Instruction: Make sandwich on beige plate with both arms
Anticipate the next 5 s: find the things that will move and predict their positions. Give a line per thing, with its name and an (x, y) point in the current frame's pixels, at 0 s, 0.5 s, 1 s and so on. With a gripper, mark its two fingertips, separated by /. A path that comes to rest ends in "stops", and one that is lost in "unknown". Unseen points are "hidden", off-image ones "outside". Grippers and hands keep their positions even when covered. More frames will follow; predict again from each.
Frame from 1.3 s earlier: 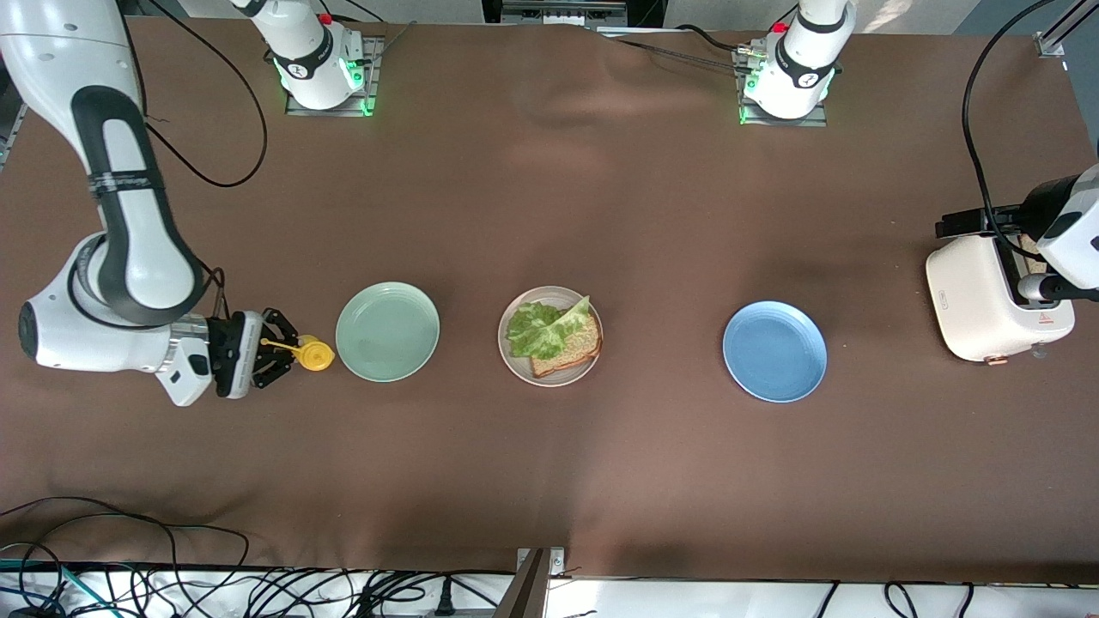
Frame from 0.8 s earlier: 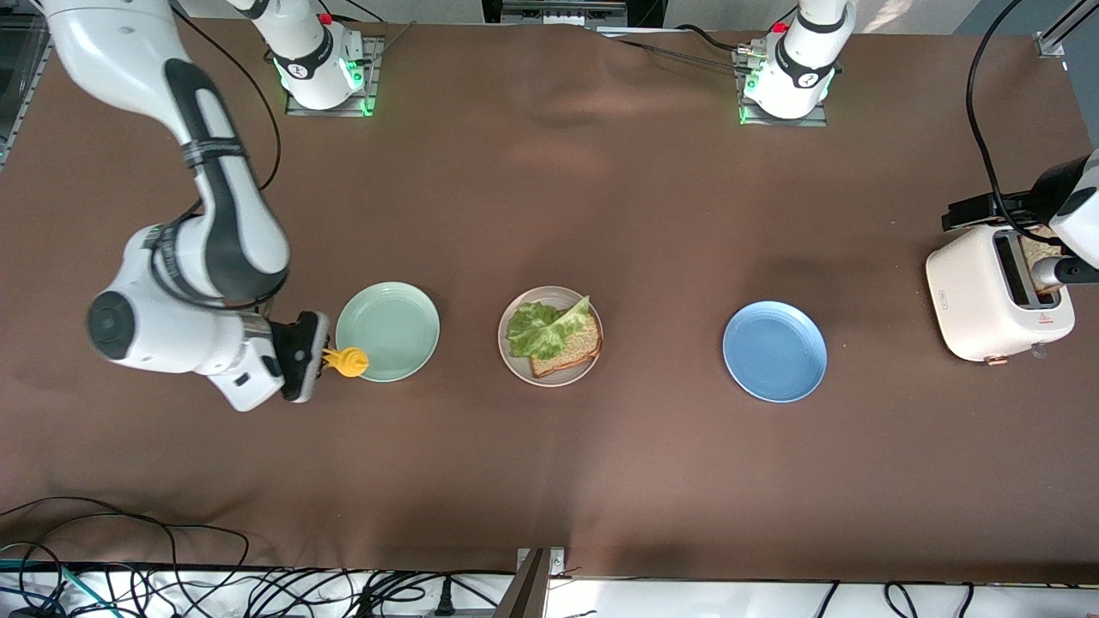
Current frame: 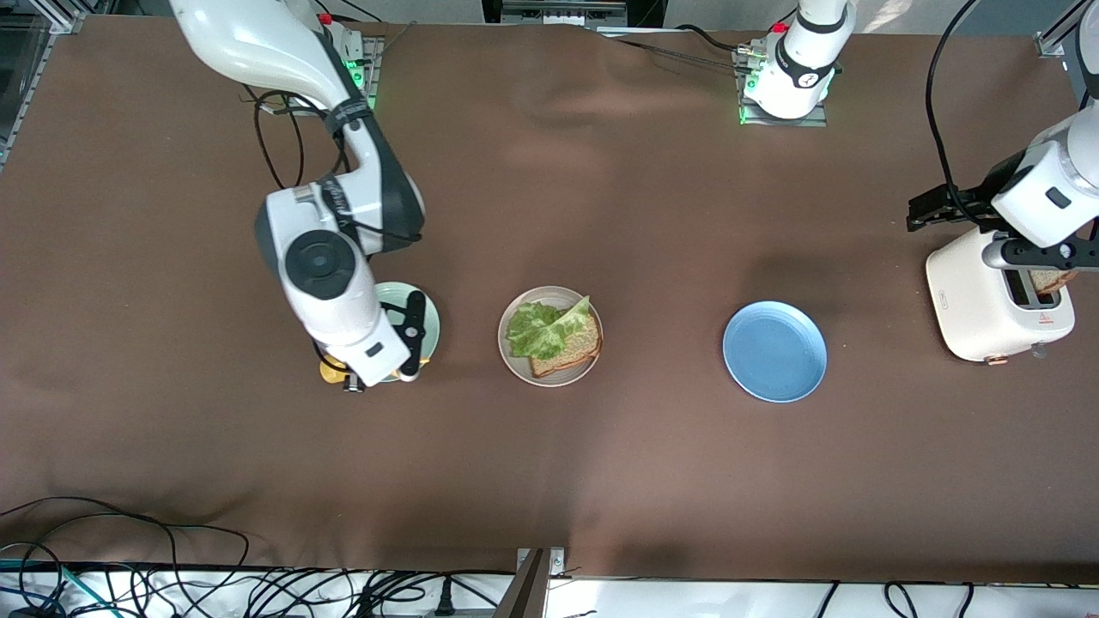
yellow mustard bottle: (335, 367) (376, 360) (417, 352) (456, 345) (396, 329) (351, 321) (321, 321) (294, 321) stops
robot's left gripper: (910, 224)/(977, 226) (901, 218)/(968, 221) (901, 218)/(967, 221) (900, 218)/(966, 221) (898, 219)/(964, 222) (907, 223)/(972, 224) (963, 225)/(1028, 219) (1030, 224)/(1094, 213) (1083, 233)/outside (1057, 250)/outside (1047, 256)/(1090, 256)
robot's right gripper: (365, 369)/(365, 368) (418, 371)/(418, 369) (474, 346)/(474, 344) (467, 345)/(467, 343) (415, 335)/(415, 334) (375, 320)/(376, 319) (325, 332)/(325, 331) (291, 323)/(291, 321) (294, 324)/(293, 323) (303, 324)/(302, 323) (301, 332)/(298, 311)

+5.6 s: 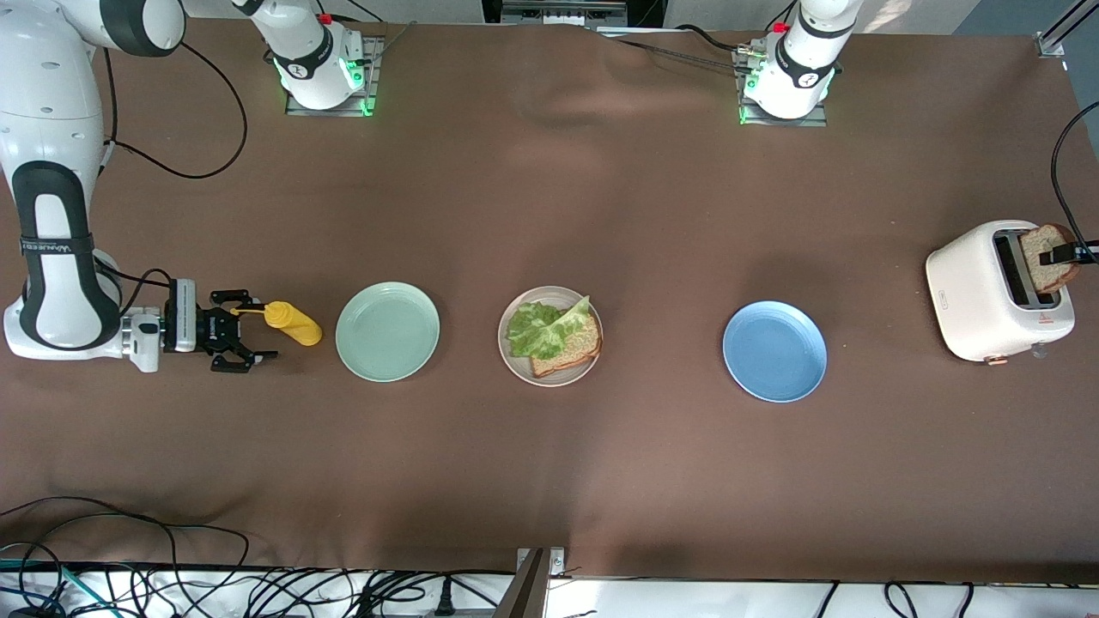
slice of bread: (1047, 259) (1051, 253) (1051, 247) (975, 262) (841, 266) (703, 283) (615, 309) (571, 319) (549, 322) (544, 322) (548, 331)
robot's left gripper: (1042, 259)/(1063, 259) (1055, 252)/(1062, 252) (1082, 238)/(1087, 239) (1000, 255)/(1004, 256) (856, 261)/(860, 261) (714, 276)/(718, 276) (614, 306)/(618, 306) (564, 314)/(568, 314) (554, 314)/(558, 314) (550, 318)/(554, 318) (552, 334)/(565, 333)
robot's right gripper: (276, 353)/(273, 309) (240, 355)/(241, 310) (204, 348)/(207, 300) (171, 339)/(181, 286) (141, 317)/(171, 270) (116, 299)/(167, 266) (113, 224)/(177, 219) (94, 203)/(163, 202) (81, 199)/(149, 204) (34, 197)/(104, 206) (43, 198)/(112, 207)

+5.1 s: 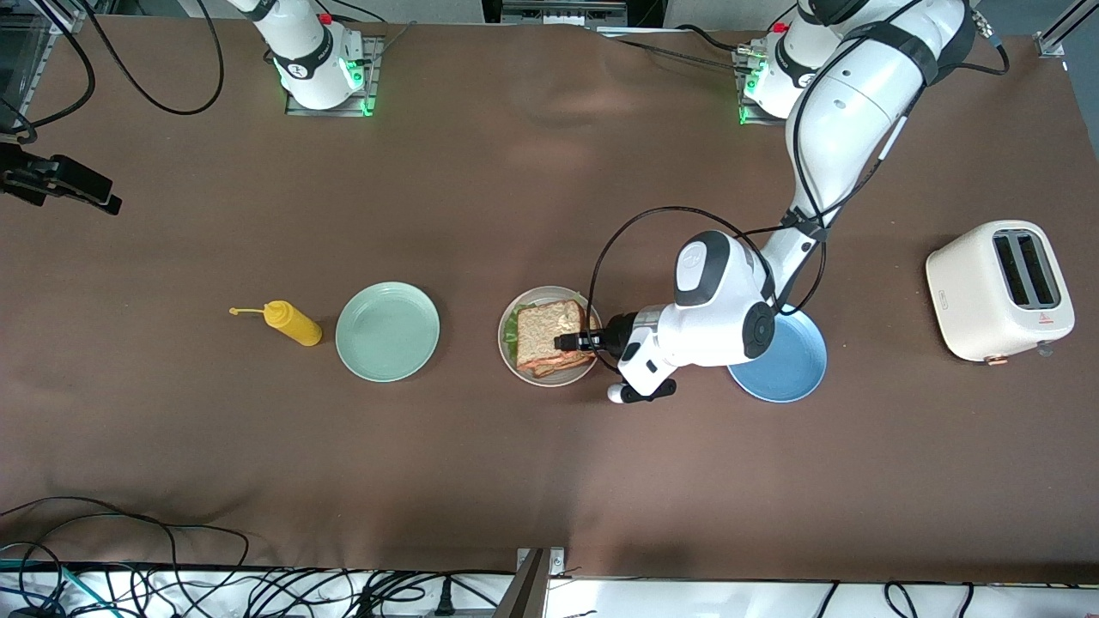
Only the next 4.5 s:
robot's left gripper: (555, 341)/(576, 339) (577, 360)/(614, 355) (656, 366)/(697, 360) (804, 323)/(855, 319) (916, 255)/(979, 251) (950, 244)/(1013, 237) (962, 204)/(1033, 194) (951, 206)/(1021, 197) (941, 217)/(1009, 211) (927, 219)/(995, 217)

